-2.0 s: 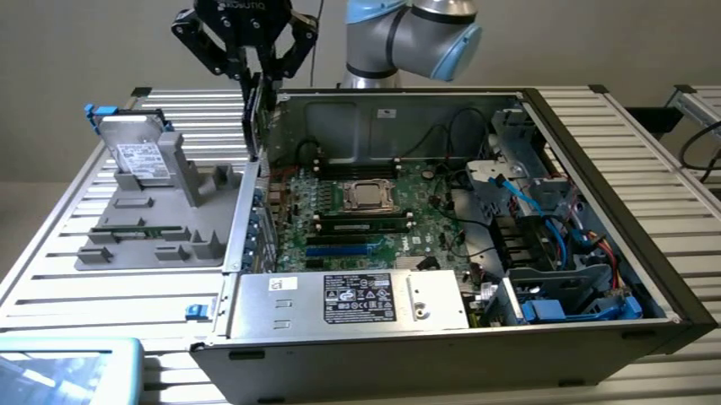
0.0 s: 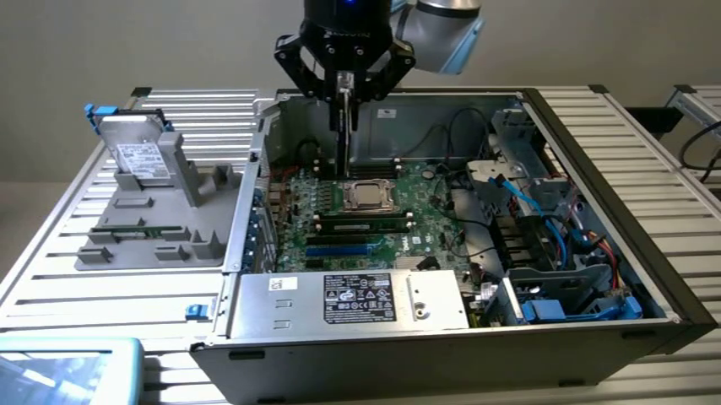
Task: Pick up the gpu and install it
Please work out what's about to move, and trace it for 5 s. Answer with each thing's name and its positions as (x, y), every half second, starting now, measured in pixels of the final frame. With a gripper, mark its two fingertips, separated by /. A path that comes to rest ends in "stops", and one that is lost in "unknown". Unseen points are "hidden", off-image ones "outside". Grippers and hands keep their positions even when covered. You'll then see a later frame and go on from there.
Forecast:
graphics card with black cooler: (344, 134) (361, 136) (375, 139) (377, 139) (378, 139) (378, 139) (378, 138) (377, 137) (375, 135) stops
gripper: (349, 123)/(333, 122) (366, 127)/(350, 126) (379, 130)/(363, 130) (382, 131)/(366, 130) (382, 131)/(366, 130) (383, 131)/(367, 131) (383, 131)/(367, 130) (380, 129)/(365, 130) stops

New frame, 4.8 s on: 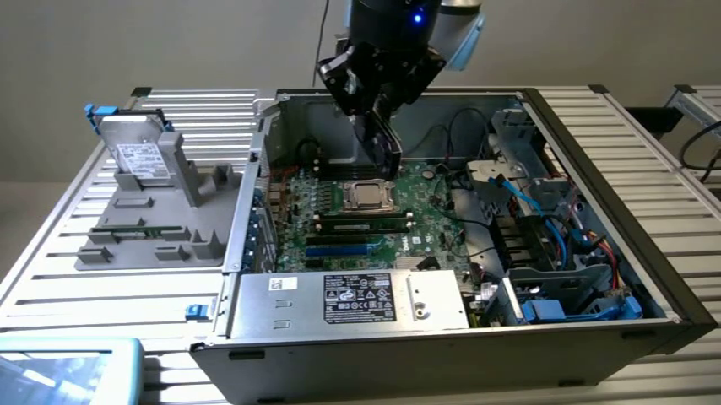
graphics card with black cooler: (372, 134) (369, 133) (366, 133) (364, 133) (362, 133) (361, 134) (360, 135) (359, 136) (358, 138) (359, 141) (360, 144)
gripper: (376, 129)/(362, 133) (374, 130)/(361, 134) (373, 131)/(359, 135) (371, 132)/(358, 137) (369, 133)/(358, 139) (369, 134)/(358, 141) (368, 136)/(359, 143) (368, 138)/(360, 146) (368, 140)/(361, 149) (369, 142)/(363, 152) (370, 145)/(366, 154)

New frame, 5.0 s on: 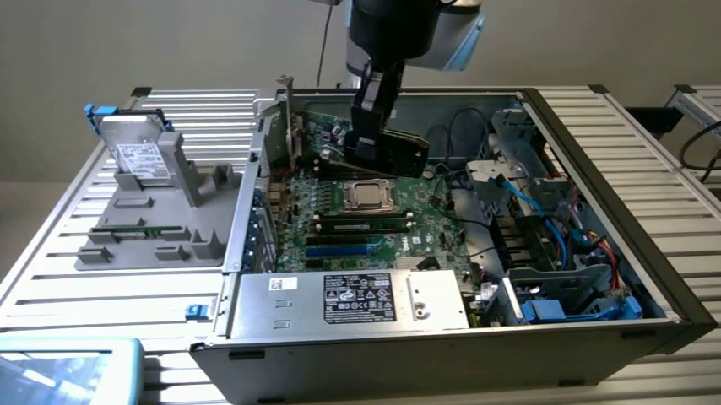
graphics card with black cooler: (360, 144) (362, 147) (364, 150) (366, 153) (367, 155) (367, 156) (366, 157) (361, 163) (358, 168) (356, 172) (354, 176)
gripper: (370, 145)/(366, 154) (372, 147)/(369, 157) (374, 149)/(373, 159) (377, 150)/(377, 161) (378, 152)/(380, 162) (378, 152)/(380, 162) (377, 154)/(378, 164) (371, 159)/(373, 169) (368, 165)/(369, 175) (366, 169)/(367, 179) (365, 172)/(366, 182)

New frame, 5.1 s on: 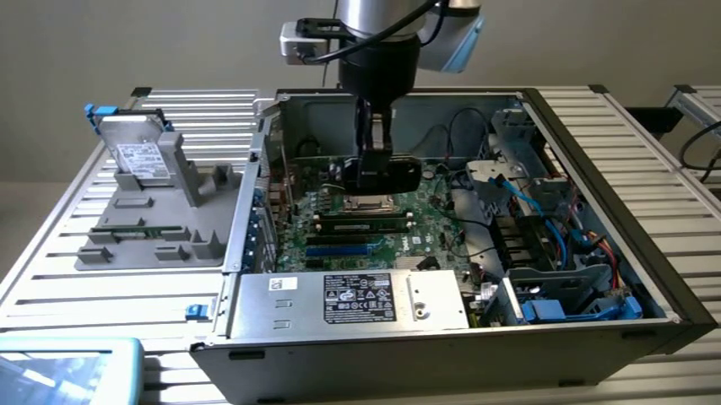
graphics card with black cooler: (354, 177) (352, 179) (350, 181) (348, 183) (345, 186) (344, 195) (343, 203) (342, 210) (341, 216) (341, 221) (341, 225)
gripper: (365, 172)/(366, 183) (364, 175)/(364, 185) (362, 176)/(363, 187) (361, 178)/(362, 189) (356, 182)/(357, 193) (355, 190)/(356, 201) (355, 198)/(355, 209) (354, 205)/(355, 217) (354, 211)/(355, 222) (354, 215)/(354, 226) (353, 220)/(353, 231)

